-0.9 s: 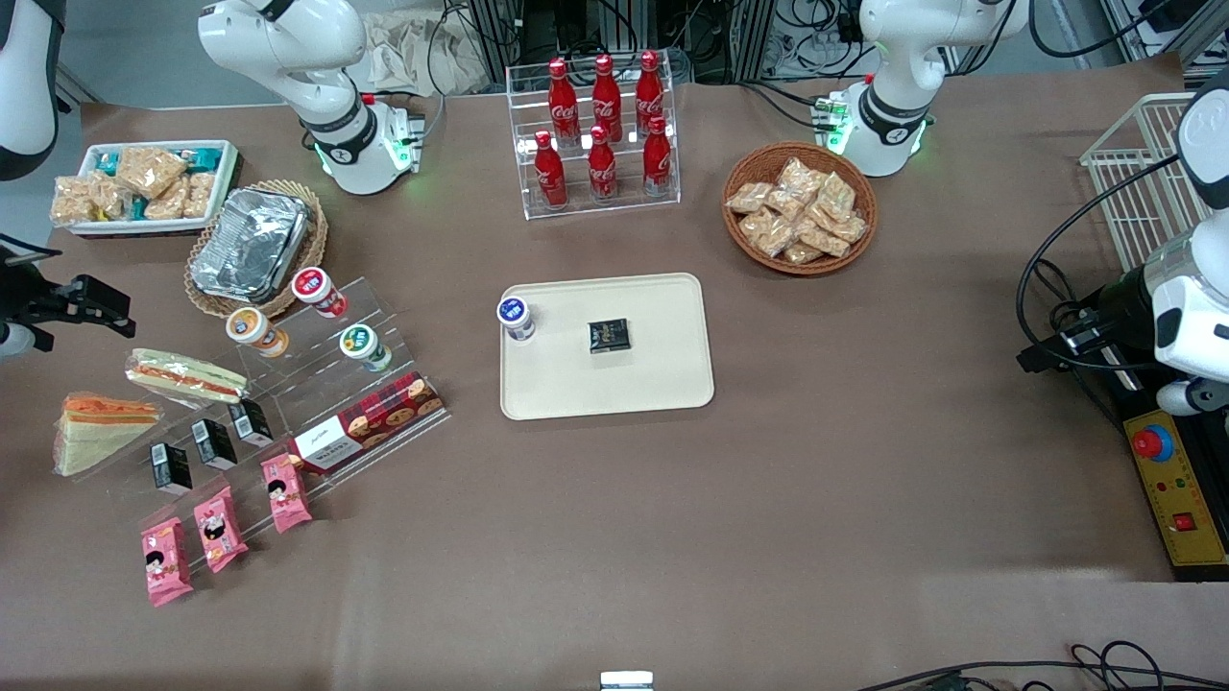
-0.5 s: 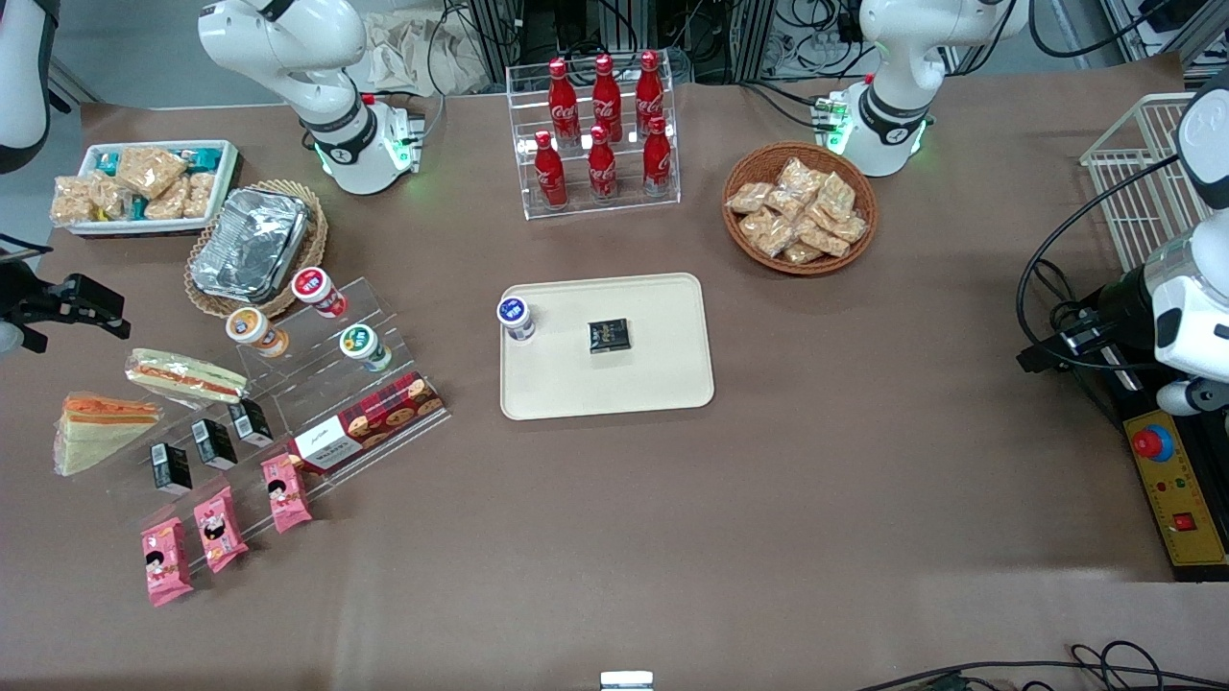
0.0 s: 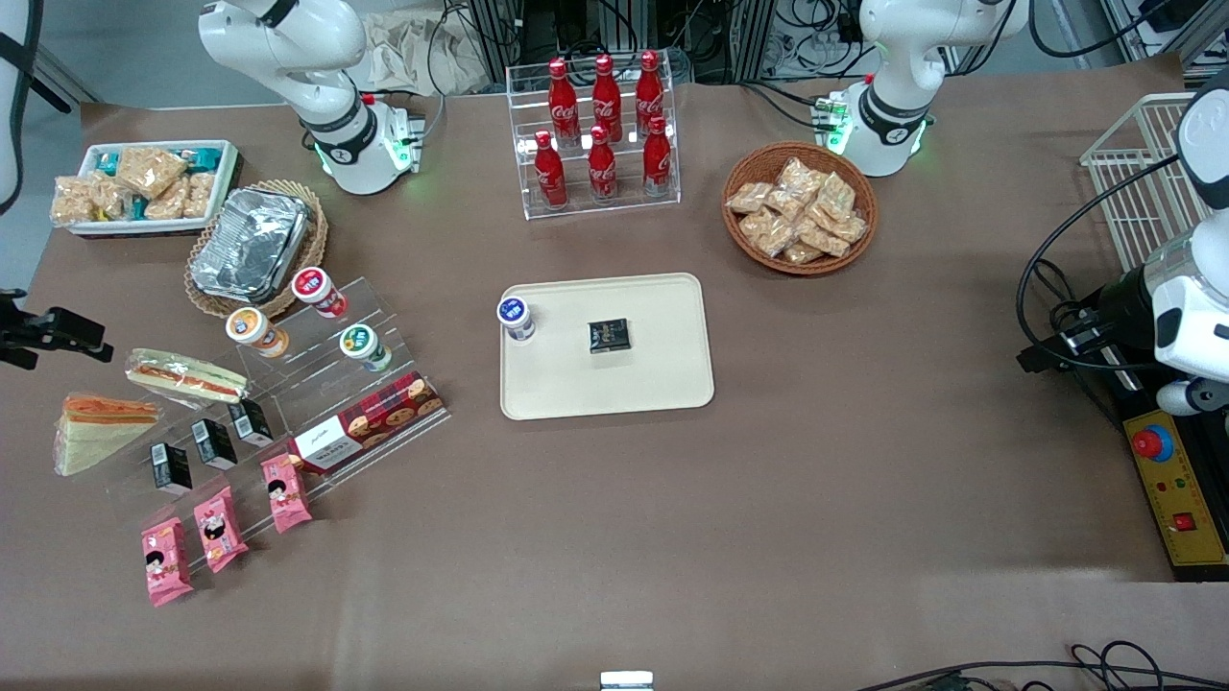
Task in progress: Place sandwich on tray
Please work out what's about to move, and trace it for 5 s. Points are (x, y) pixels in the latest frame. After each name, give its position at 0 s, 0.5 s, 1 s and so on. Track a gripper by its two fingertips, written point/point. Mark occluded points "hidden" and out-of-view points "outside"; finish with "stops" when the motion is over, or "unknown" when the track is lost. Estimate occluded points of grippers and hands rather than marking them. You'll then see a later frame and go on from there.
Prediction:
wrapped triangular sandwich with orange filling: (100, 428) (100, 428) (100, 428) (100, 428) (98, 429) (86, 436) (59, 454) (172, 434) (323, 426) (441, 429) (548, 434)
gripper: (39, 362)/(109, 355) (8, 367)/(66, 387) (33, 398)/(79, 429) (46, 403)/(87, 436) (70, 408)/(102, 437) (76, 419)/(96, 430) (35, 450)/(49, 455) (156, 418)/(168, 425) (319, 401)/(332, 406) (430, 408)/(444, 407) (529, 406)/(540, 399)

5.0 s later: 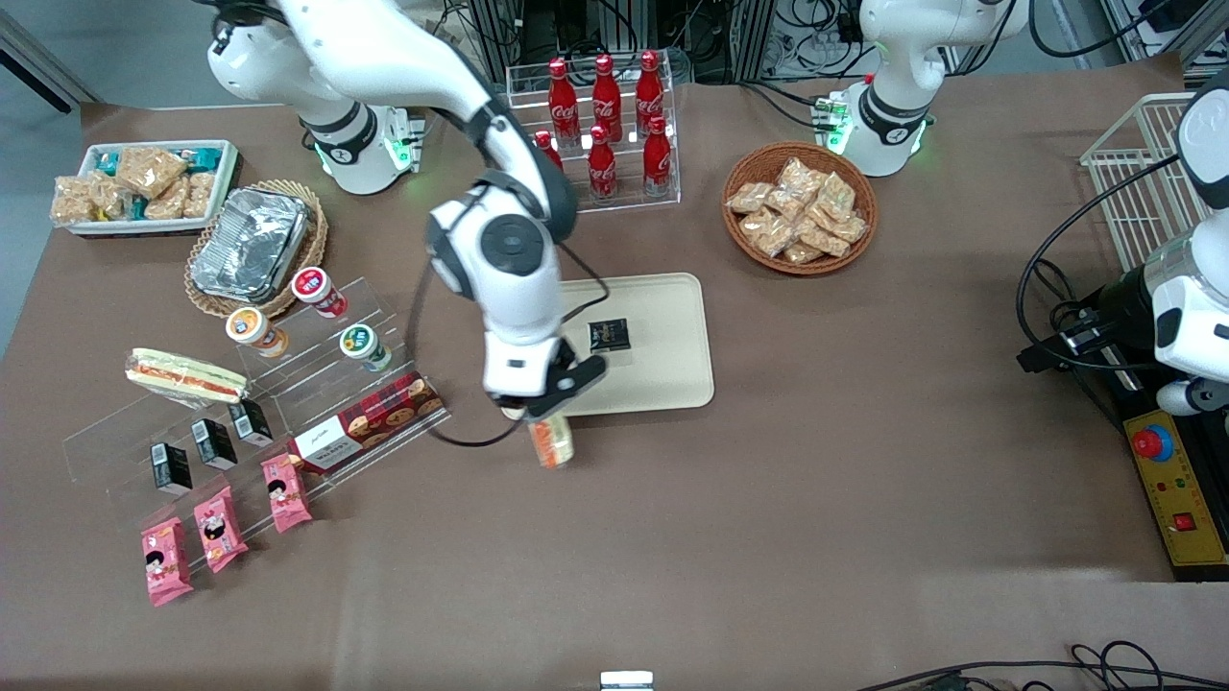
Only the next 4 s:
wrapped triangular sandwich with orange filling: (549, 434) (572, 409) (595, 396) (609, 398) (609, 393) stops
gripper: (531, 406)/(541, 399) (575, 384)/(580, 374) (580, 401)/(579, 391) (608, 395)/(604, 386) (605, 388)/(601, 379) (596, 394)/(584, 364) (513, 380)/(512, 325) (358, 387)/(395, 333) (181, 402)/(241, 361)

